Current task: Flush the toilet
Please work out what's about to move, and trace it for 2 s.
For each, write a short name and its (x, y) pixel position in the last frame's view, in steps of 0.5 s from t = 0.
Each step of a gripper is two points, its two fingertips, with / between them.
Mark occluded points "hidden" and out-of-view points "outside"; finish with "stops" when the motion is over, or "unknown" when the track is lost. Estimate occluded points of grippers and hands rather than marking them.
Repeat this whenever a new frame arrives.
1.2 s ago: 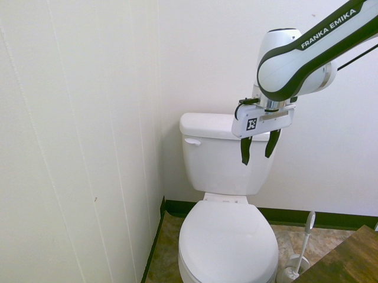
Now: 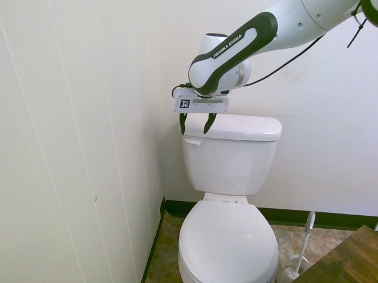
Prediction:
robot gripper: (182, 134)/(205, 133) (185, 135)/(201, 134) (188, 136)/(197, 135) (190, 138)/(194, 138) (193, 142)/(194, 142)

